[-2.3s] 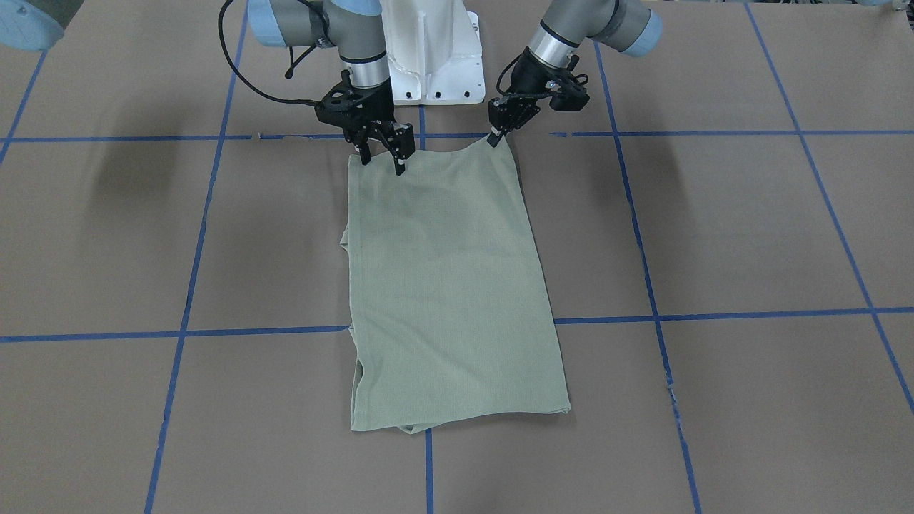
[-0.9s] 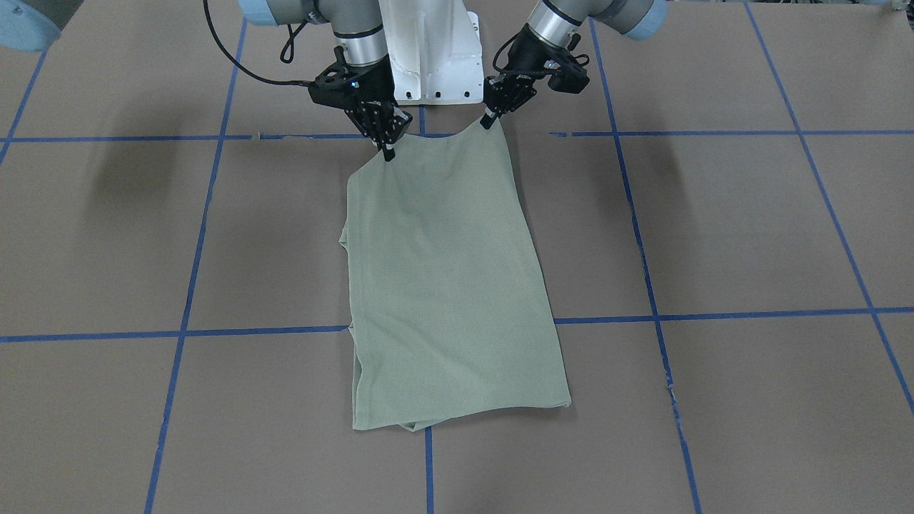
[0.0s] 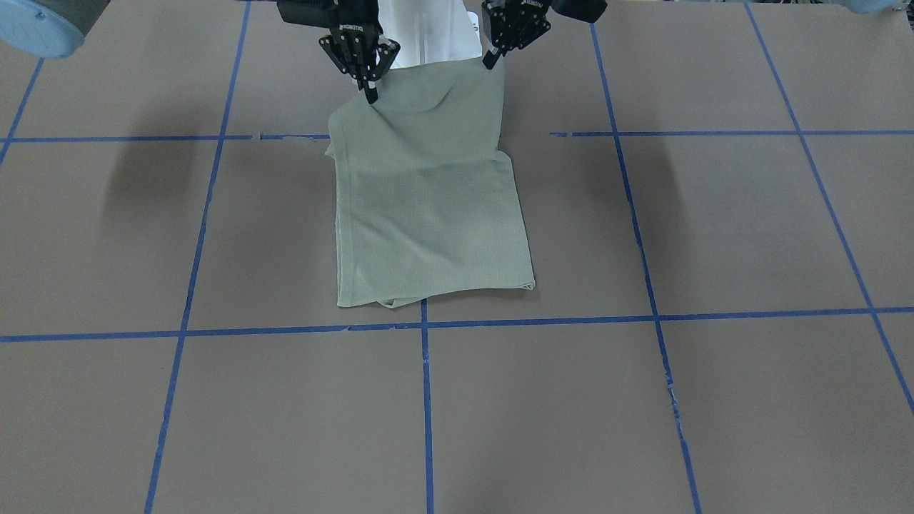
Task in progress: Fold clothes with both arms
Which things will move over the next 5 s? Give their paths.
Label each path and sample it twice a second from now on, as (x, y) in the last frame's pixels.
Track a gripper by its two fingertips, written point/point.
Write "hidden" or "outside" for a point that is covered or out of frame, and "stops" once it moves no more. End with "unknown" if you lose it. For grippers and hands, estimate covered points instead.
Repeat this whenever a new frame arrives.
pale green cloth: (428, 193) (431, 220) (433, 239) (435, 242) (437, 244) stops
robot's left gripper: (489, 71)/(487, 71) (503, 161)/(501, 161) (518, 226)/(516, 227) (526, 264)/(524, 264) (543, 271)/(519, 273) (564, 267)/(514, 263) stops
robot's right gripper: (372, 105)/(369, 104) (379, 188)/(376, 188) (392, 238)/(389, 236) (395, 270)/(392, 268) (401, 280)/(378, 272) (433, 255)/(384, 244) (430, 241)/(382, 235) (400, 295)/(350, 286) (348, 369)/(291, 359) (405, 347)/(353, 336) (420, 326)/(381, 316)

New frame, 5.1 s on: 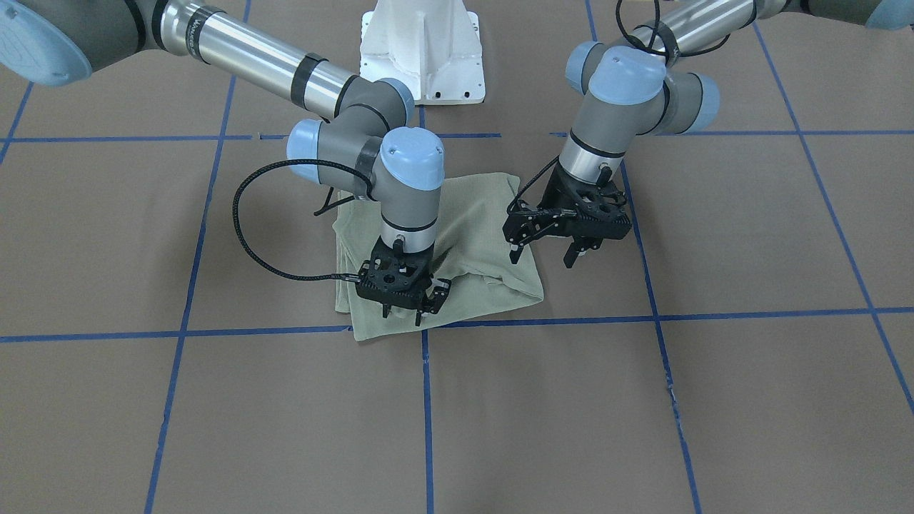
pale green cloth: (436, 251) (435, 251) (432, 257) (430, 263) (430, 263) (430, 263) (432, 265) (435, 268) (440, 271) stops
robot's left gripper: (565, 266)/(515, 262) (565, 266)/(515, 262) (566, 266)/(517, 262) (566, 267)/(517, 263) (554, 279)/(512, 279) (536, 295)/(517, 297) (524, 297)/(523, 297) (536, 305)/(535, 305) (550, 314)/(545, 314) (627, 308)/(581, 300) (798, 266)/(736, 248)
robot's right gripper: (419, 324)/(386, 316) (399, 322)/(398, 322) (377, 339)/(376, 339) (375, 346)/(359, 342) (397, 340)/(342, 331) (397, 337)/(341, 329) (395, 337)/(339, 329) (394, 337)/(338, 328) (389, 337)/(334, 329) (345, 338)/(286, 338) (118, 305)/(41, 322)

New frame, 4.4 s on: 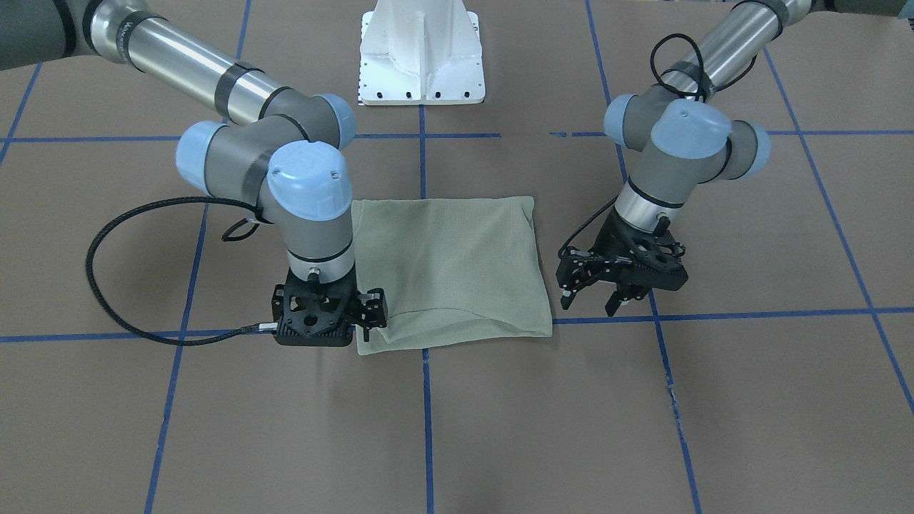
robot's left gripper: (600, 314)/(565, 309) (760, 274)/(699, 257) outside/(902, 200) outside outside outside stops
robot's right gripper: (364, 338)/(306, 336) (172, 315)/(99, 328) outside outside outside stops

